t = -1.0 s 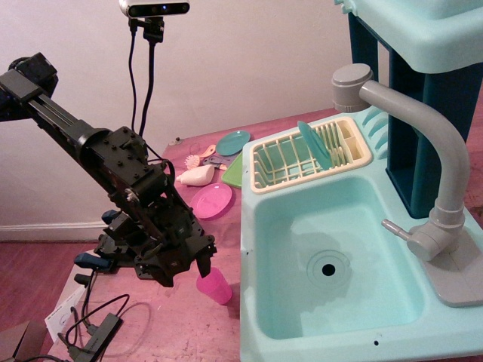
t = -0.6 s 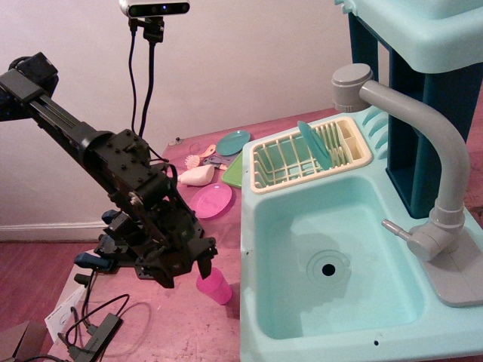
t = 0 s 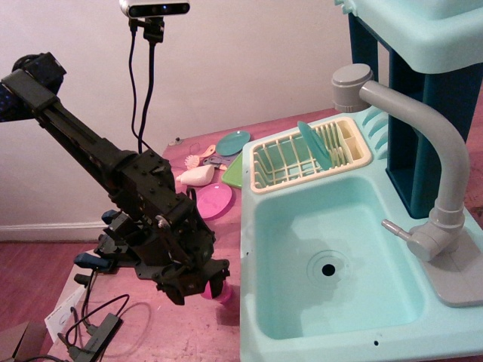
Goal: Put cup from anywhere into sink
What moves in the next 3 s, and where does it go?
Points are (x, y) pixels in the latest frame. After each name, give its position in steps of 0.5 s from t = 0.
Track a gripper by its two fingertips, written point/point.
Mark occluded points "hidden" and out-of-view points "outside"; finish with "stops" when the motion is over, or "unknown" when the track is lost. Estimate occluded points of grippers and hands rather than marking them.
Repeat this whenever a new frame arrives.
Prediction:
pink plastic cup: (214, 287) (215, 288) (218, 288) (210, 281) (194, 251) (236, 216) (285, 201)
black robot gripper: (180, 304)/(216, 296) (188, 305)/(218, 296) (201, 294)/(213, 290) (193, 286)/(204, 282) (185, 251)/(193, 247) (219, 218)/(230, 211) (265, 204)/(277, 194)

